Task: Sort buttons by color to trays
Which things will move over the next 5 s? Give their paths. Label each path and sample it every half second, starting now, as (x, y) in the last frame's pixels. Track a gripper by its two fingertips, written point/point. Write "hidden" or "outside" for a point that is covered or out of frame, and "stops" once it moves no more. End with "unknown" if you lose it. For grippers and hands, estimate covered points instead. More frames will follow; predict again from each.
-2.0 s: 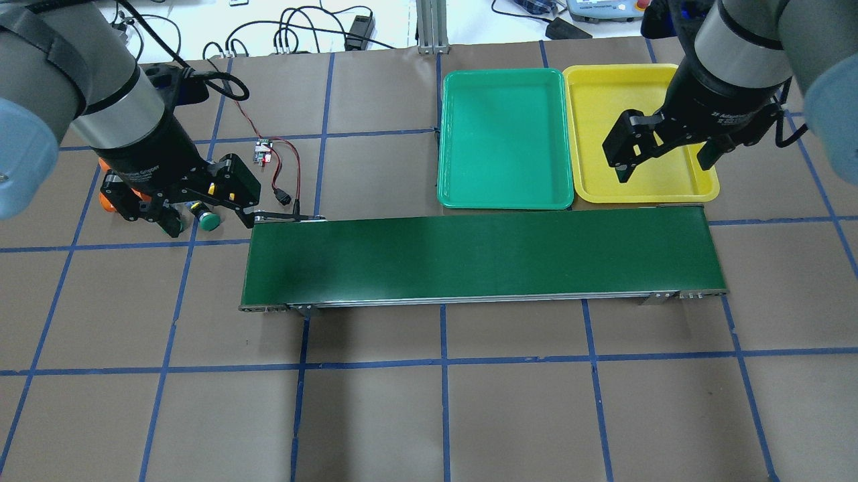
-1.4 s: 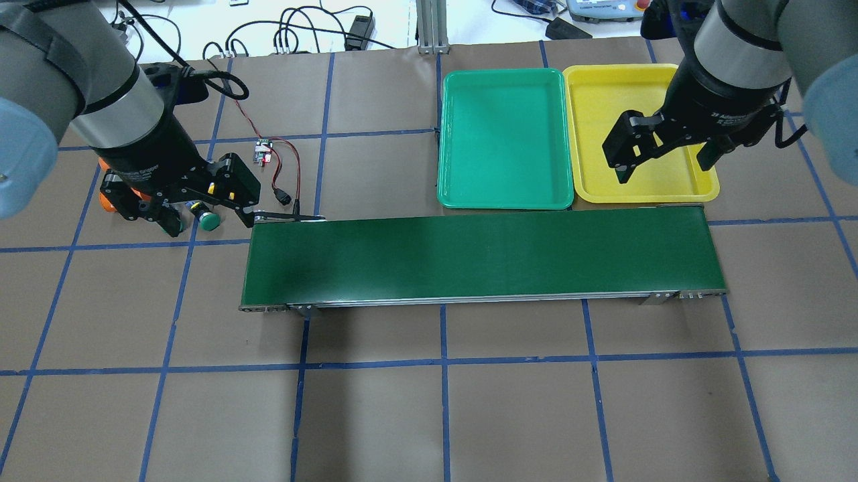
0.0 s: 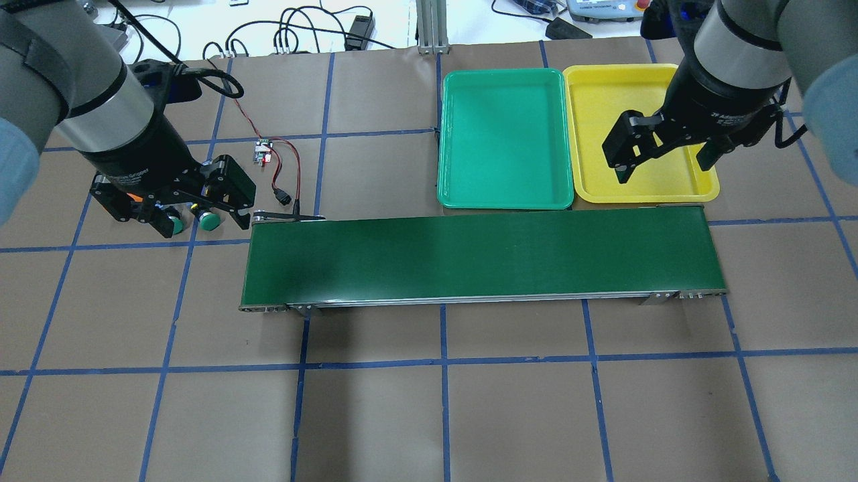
robot's left gripper: (175, 232)/(245, 224) (178, 231)/(247, 223) (179, 224)/(247, 217) (179, 210)/(246, 203) (157, 200)/(224, 190) (116, 191)/(181, 178) (58, 182)/(121, 168) (66, 173)/(121, 159) (90, 155)/(138, 142) (85, 145)/(131, 134) (77, 145)/(122, 135)

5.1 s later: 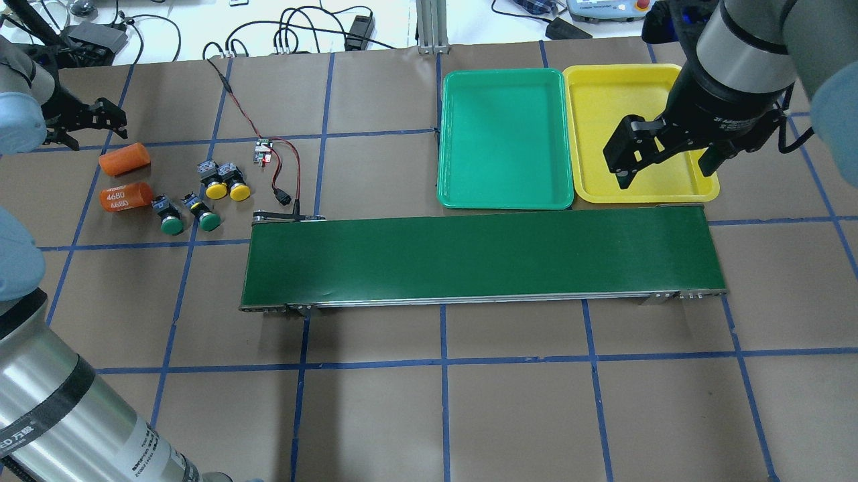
plain orange cylinder: (125, 159) (125, 159) (125, 159) (125, 159) (125, 159) (125, 157) (138, 158) (180, 166) (223, 173) (243, 194) (257, 218)
robot's left gripper: (79, 147)/(124, 136) (89, 154)/(132, 143) (97, 158)/(139, 147) (100, 159)/(141, 149) (102, 162)/(143, 152) (107, 166)/(147, 156) (110, 153)/(149, 144) (165, 122)/(207, 118) (211, 172)/(254, 167) (241, 214)/(283, 210) (250, 237)/(292, 234)

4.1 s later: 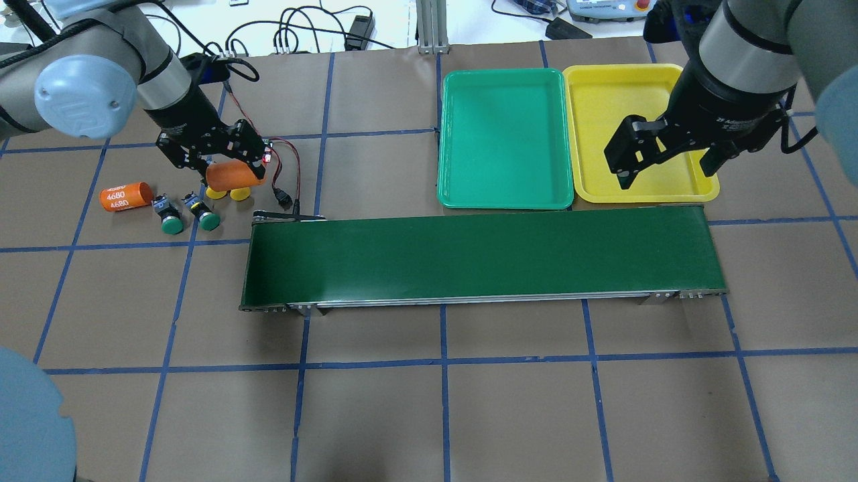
plain orange cylinder: (233, 175) (247, 200) (261, 225) (273, 241) (283, 247) (294, 252) (302, 250) (311, 250) (321, 250) (331, 250) (341, 249)
robot's left gripper: (218, 182)/(261, 177) (245, 221)/(287, 218) (250, 239)/(293, 236) (248, 241)/(294, 237) (240, 227)/(287, 224) (152, 174)/(203, 173) (93, 155)/(143, 155) (100, 159)/(146, 158) (108, 166)/(153, 165) (96, 181)/(139, 180) (97, 185)/(140, 184)

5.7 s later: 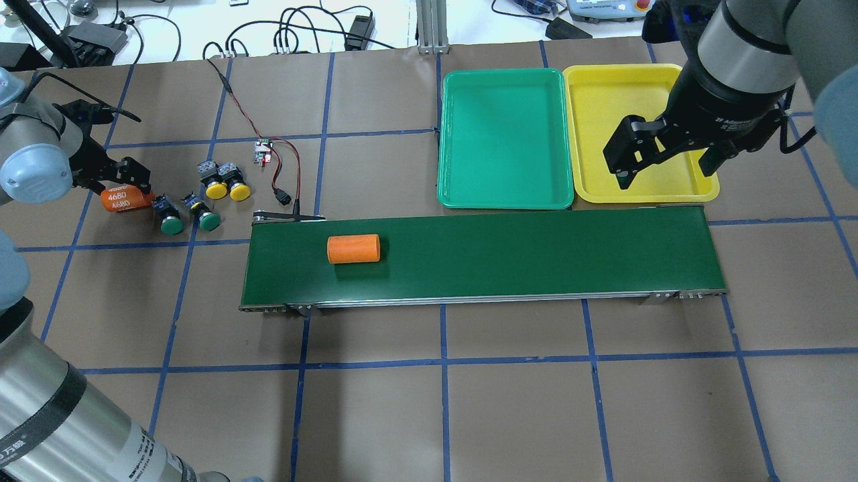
plain orange cylinder: (354, 249) (364, 249) (374, 248) (384, 248) (394, 248) (405, 248) (414, 247) (424, 246) (435, 246) (444, 246) (455, 245)
orange cylinder labelled 4680: (126, 197) (126, 195) (120, 179) (178, 187) (236, 209) (262, 236) (276, 248) (286, 250) (295, 250) (306, 250) (316, 250)
robot's left gripper: (106, 192)/(148, 190) (112, 197)/(152, 195) (108, 182)/(148, 181) (146, 169)/(189, 170) (225, 213)/(269, 213) (249, 236)/(292, 238) (249, 244)/(295, 247) (230, 221)/(279, 223) (147, 183)/(199, 179) (125, 167)/(172, 162) (123, 186)/(160, 180)

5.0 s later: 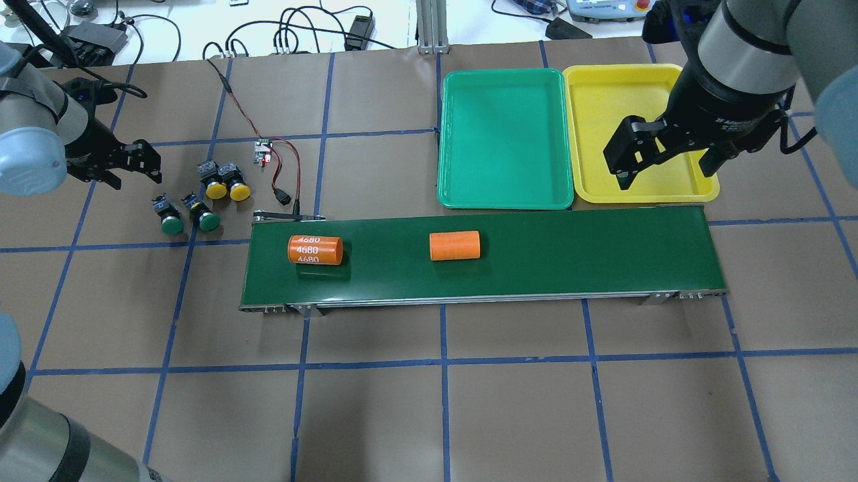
plain orange cylinder: (454, 245) (465, 245) (475, 245) (484, 245) (493, 244) (503, 244) (512, 244) (522, 244) (531, 243) (541, 242) (550, 242)
orange cylinder labelled 4680: (315, 250) (326, 250) (334, 249) (343, 249) (353, 249) (362, 249) (372, 249) (381, 248) (390, 248) (400, 248) (409, 248)
green push button: (168, 216) (168, 216) (168, 216) (162, 218) (152, 212) (188, 210) (223, 221) (247, 240) (268, 254) (282, 256) (291, 256)
robot's left gripper: (123, 186)/(160, 180) (130, 198)/(166, 191) (141, 207)/(175, 200) (147, 211)/(177, 204) (148, 201)/(164, 198) (177, 187)/(193, 186) (246, 216)/(263, 217) (263, 229)/(279, 230) (259, 239)/(285, 241) (234, 224)/(282, 227) (165, 204)/(215, 199)

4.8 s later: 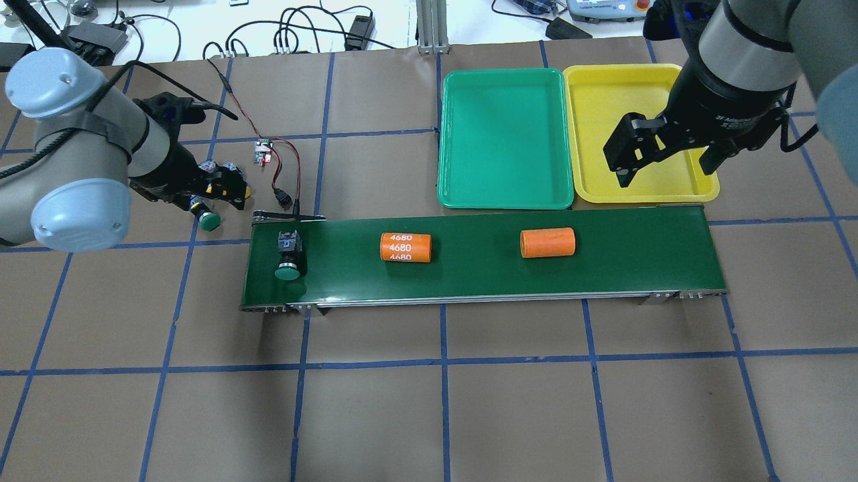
plain orange cylinder: (547, 242) (556, 242) (566, 241) (575, 241) (586, 241) (595, 240) (605, 239) (614, 239) (624, 238) (633, 238) (644, 238)
orange cylinder labelled 4680: (406, 248) (415, 247) (424, 247) (433, 246) (444, 246) (452, 245) (461, 245) (471, 245) (480, 245) (491, 244) (500, 244)
green push button: (288, 256) (298, 255) (307, 255) (316, 254) (326, 254) (335, 254) (345, 253) (353, 253) (362, 253) (372, 253) (381, 253)
green push button: (202, 212) (202, 212) (202, 212) (202, 212) (202, 212) (200, 215) (207, 214) (221, 208) (235, 202) (253, 221) (264, 242)
robot's left gripper: (189, 206)/(239, 205) (150, 202)/(197, 194) (151, 189)/(196, 182) (162, 189)/(200, 180) (173, 199)/(204, 191) (177, 203)/(207, 196) (186, 207)/(201, 203) (175, 191)/(191, 188) (217, 176)/(235, 176) (256, 199)/(272, 202) (265, 221)/(281, 226)
robot's right gripper: (623, 179)/(698, 168) (622, 178)/(698, 167) (622, 172)/(697, 162) (622, 163)/(698, 152) (618, 161)/(693, 150) (618, 161)/(694, 150) (620, 162)/(695, 152) (620, 162)/(696, 151) (623, 162)/(700, 152) (623, 183)/(700, 173) (622, 195)/(699, 185)

